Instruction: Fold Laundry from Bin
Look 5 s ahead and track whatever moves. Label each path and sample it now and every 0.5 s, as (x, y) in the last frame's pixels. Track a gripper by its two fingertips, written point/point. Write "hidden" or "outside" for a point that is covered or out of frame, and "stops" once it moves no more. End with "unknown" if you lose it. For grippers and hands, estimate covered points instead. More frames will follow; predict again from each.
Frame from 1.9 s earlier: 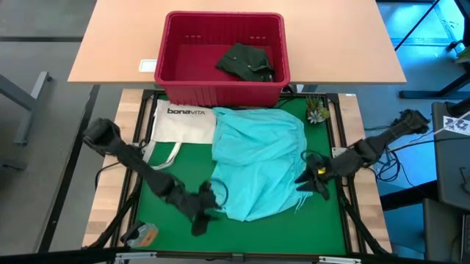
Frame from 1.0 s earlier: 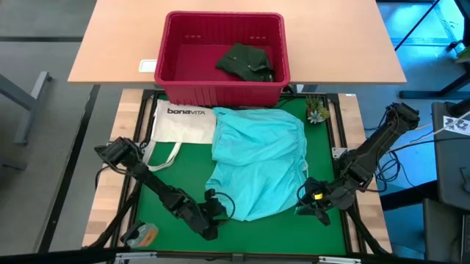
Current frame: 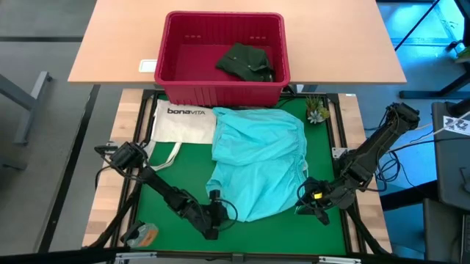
turquoise shorts: (258, 161) (257, 164) (256, 165) (256, 164) (257, 164) (258, 168) (259, 172) (260, 174) stops
left gripper: (224, 217)/(225, 219) (220, 230)/(220, 232) (213, 233)/(214, 235) (211, 230)/(212, 232) (211, 231)/(212, 233) (209, 235)/(209, 237) (209, 236)/(209, 239) (212, 233)/(210, 240) (216, 228)/(213, 236) (223, 208)/(222, 217) (223, 192)/(222, 202)
right gripper: (296, 205)/(295, 213) (297, 206)/(299, 214) (298, 202)/(302, 210) (300, 202)/(304, 209) (301, 206)/(303, 210) (306, 215)/(307, 217) (310, 221)/(312, 223) (313, 224)/(314, 226) stops

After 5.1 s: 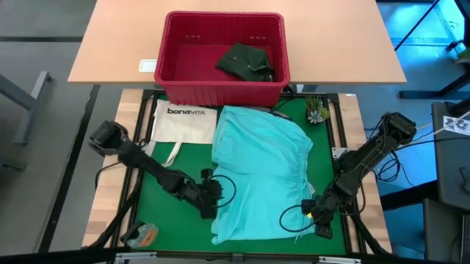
left gripper: (222, 189)/(222, 199) (215, 185)/(214, 196) (214, 186)/(213, 198) (215, 188)/(213, 199) (216, 189)/(214, 201) (217, 190)/(216, 201) (219, 188)/(218, 197) (219, 183)/(218, 189) (211, 176)/(212, 178) (205, 168)/(206, 170) (205, 168)/(206, 172)

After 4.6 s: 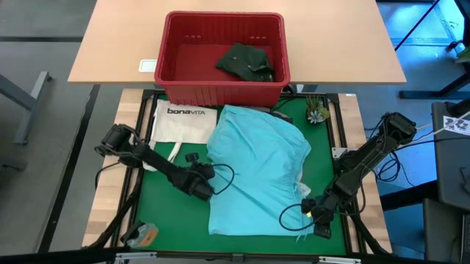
left gripper: (204, 167)/(205, 169) (205, 168)/(206, 172) (206, 171)/(208, 180) (213, 192)/(213, 205) (220, 218)/(218, 232) (221, 230)/(219, 243) (220, 228)/(217, 241) (220, 227)/(217, 239) stops
right gripper: (314, 225)/(316, 227) (314, 225)/(316, 228) (314, 224)/(316, 229) (308, 227)/(313, 236) (307, 237)/(313, 247) (309, 244)/(317, 254) (308, 243)/(316, 252) (311, 241)/(318, 250) (310, 238)/(318, 246) (310, 235)/(319, 241) (310, 233)/(318, 239)

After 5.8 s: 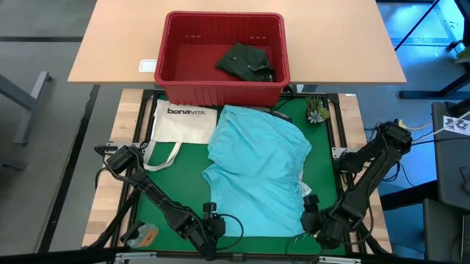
turquoise shorts: (257, 174) (257, 174) (257, 174) (258, 175) (259, 176) (259, 176) (260, 177) (261, 183) (261, 192) (263, 184) (261, 169)
left gripper: (221, 227)/(219, 238) (221, 227)/(219, 238) (221, 227)/(219, 238) (223, 229)/(222, 237) (222, 231)/(221, 237) (220, 232)/(220, 236) (218, 235)/(218, 237) (211, 240)/(211, 242) (204, 240)/(204, 243) (205, 208)/(205, 210) (218, 155)/(218, 157)
right gripper: (309, 230)/(317, 235) (312, 231)/(319, 237) (311, 232)/(314, 234) (311, 232)/(313, 234) (311, 233)/(313, 234) (311, 233)/(313, 234) (311, 235)/(313, 236) (311, 244)/(312, 246) (312, 255)/(314, 256) (309, 234)/(311, 235) (307, 202)/(308, 204)

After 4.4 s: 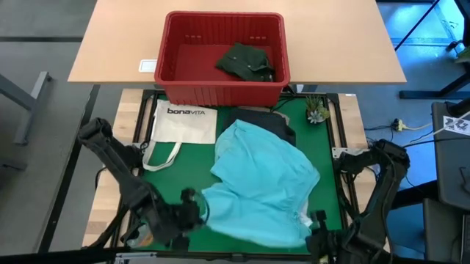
turquoise shorts: (263, 187) (261, 170) (260, 164) (260, 160) (261, 158) (262, 157) (263, 156) (265, 156) stops
left gripper: (202, 219)/(202, 221) (215, 161)/(215, 163) (229, 132)/(229, 134) (238, 119)/(238, 121) (243, 117)/(243, 120) (243, 117)/(242, 119) (246, 115)/(245, 120) (244, 121)/(243, 131) (242, 135)/(240, 147) (240, 142)/(238, 155) (238, 146)/(236, 158)
right gripper: (310, 241)/(311, 242) (306, 207)/(308, 208) (309, 185)/(310, 187) (311, 172)/(312, 174) (311, 166)/(313, 168) (312, 166)/(313, 167) (312, 163)/(314, 166) (303, 156)/(307, 165) (290, 145)/(294, 156) (284, 135)/(287, 147) (286, 129)/(289, 142)

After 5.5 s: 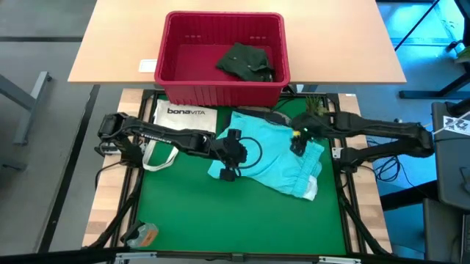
turquoise shorts: (267, 155) (267, 155) (267, 155) (268, 158) (268, 162) (267, 163) (267, 163) (267, 163) (268, 164) (269, 165) (270, 166)
left gripper: (236, 149)/(234, 161) (227, 161)/(226, 173) (222, 170)/(223, 178) (221, 177)/(222, 180) (219, 181)/(220, 184) (218, 182)/(220, 186) (218, 181)/(221, 190) (218, 181)/(220, 187) (218, 182)/(219, 185) (220, 188)/(222, 190) (222, 191)/(223, 194)
right gripper: (288, 123)/(291, 136) (293, 170)/(298, 180) (297, 189)/(303, 196) (303, 198)/(305, 200) (305, 202)/(308, 205) (304, 202)/(309, 206) (300, 203)/(308, 208) stops

